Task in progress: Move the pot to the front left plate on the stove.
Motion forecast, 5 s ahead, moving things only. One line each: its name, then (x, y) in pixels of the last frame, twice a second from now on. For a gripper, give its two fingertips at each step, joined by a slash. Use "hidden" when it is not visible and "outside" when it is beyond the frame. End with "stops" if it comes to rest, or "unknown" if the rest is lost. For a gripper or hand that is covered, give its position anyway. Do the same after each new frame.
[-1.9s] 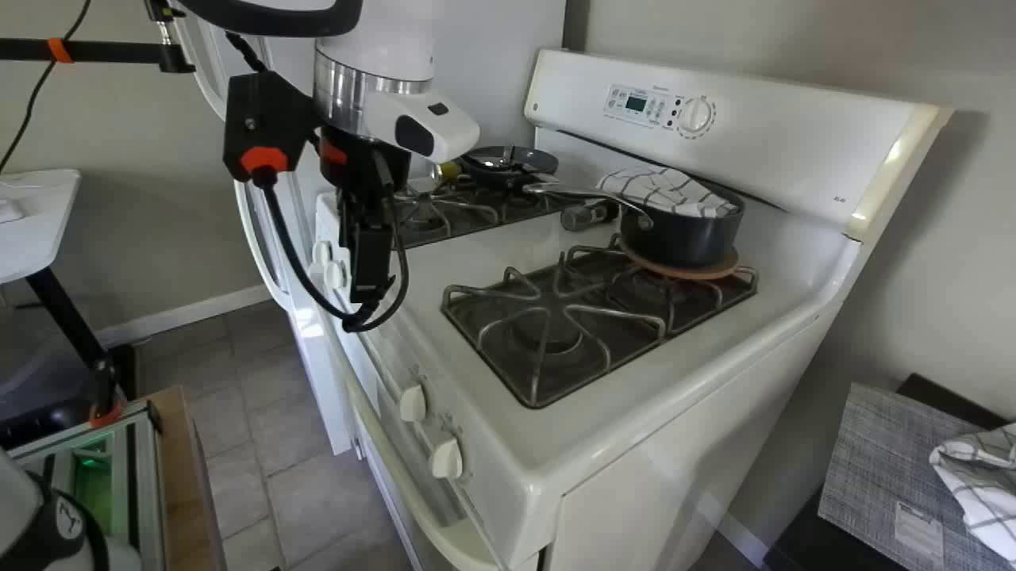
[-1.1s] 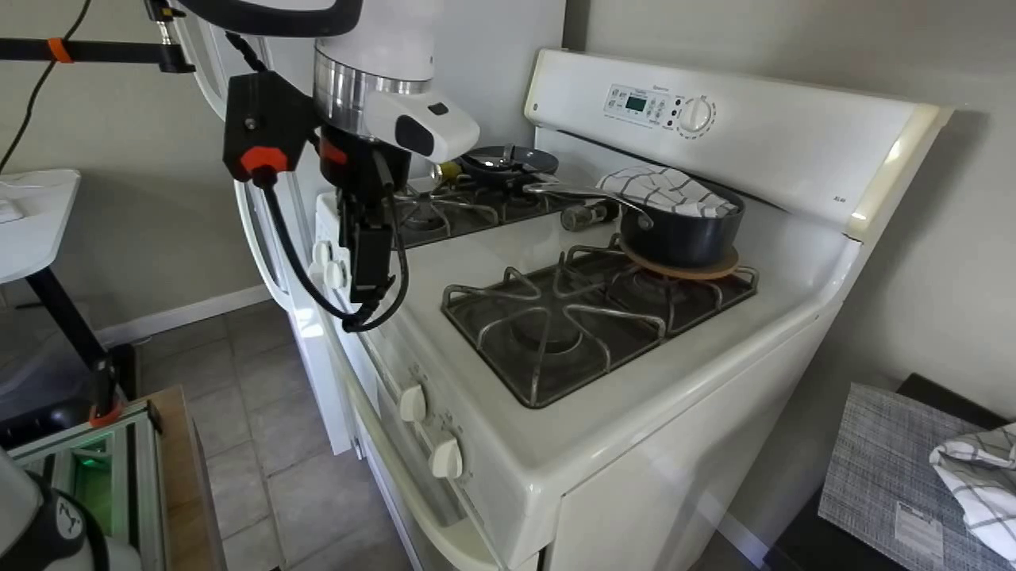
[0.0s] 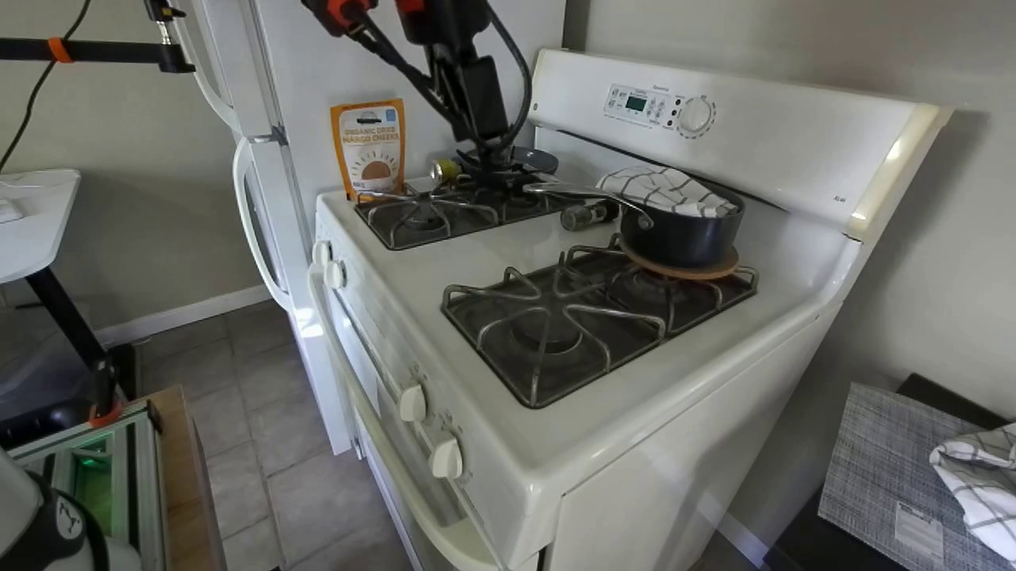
black saucepan with metal handle: (675, 222) (675, 222) (675, 222) (675, 222) (675, 222) (675, 222) (674, 221) (672, 219) (663, 215) (639, 207) (643, 209)
white checkered towel: (667, 190) (667, 190) (667, 190) (667, 190) (667, 190) (667, 190) (667, 189) (667, 187) (660, 183) (639, 175) (641, 176)
gripper: (494, 170)/(467, 142) (524, 140)/(495, 113) (578, 167)/(550, 136) (602, 201)/(573, 172) (594, 209)/(566, 181) (596, 220)/(568, 192) (593, 225)/(576, 207) (589, 217)/(588, 217) (586, 200)/(586, 200) (573, 192)/(573, 192) (578, 197)/(578, 197)

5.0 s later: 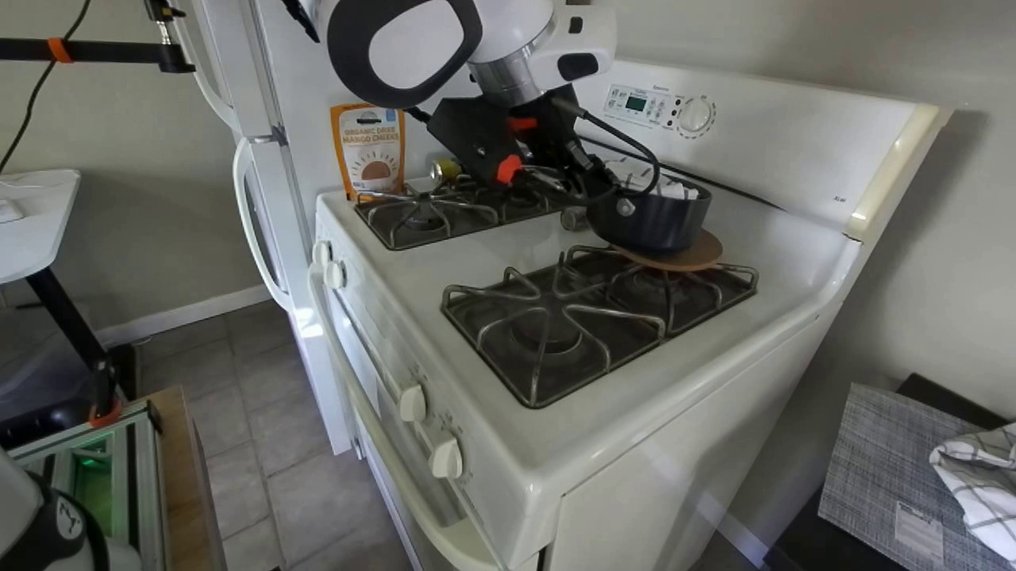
black saucepan with metal handle: (643, 209) (645, 186) (624, 144) (551, 97) (501, 90) (471, 107) (442, 134) (421, 145) (412, 140) (409, 152) (410, 164)
white checkered towel: (641, 176) (645, 151) (627, 108) (554, 59) hidden hidden hidden hidden hidden hidden hidden
gripper: (578, 197)/(578, 197) (576, 182)/(576, 182) (569, 142)/(568, 142) (506, 91)/(505, 91) (455, 72)/(455, 72) (427, 126)/(427, 126) (410, 145)/(409, 145) (418, 138)/(418, 138) (408, 139)/(407, 139) (407, 153)/(407, 153) (412, 169)/(411, 169)

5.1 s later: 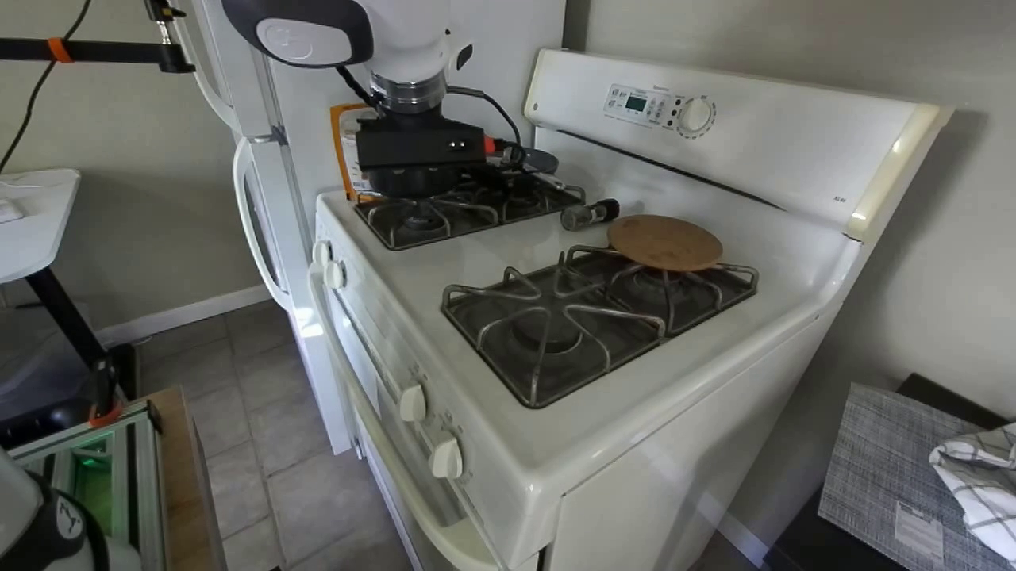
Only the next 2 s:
gripper: (414, 170)/(414, 170) (414, 175)/(414, 175) (420, 183)/(419, 183) (423, 182)/(422, 182) (442, 168)/(410, 168)

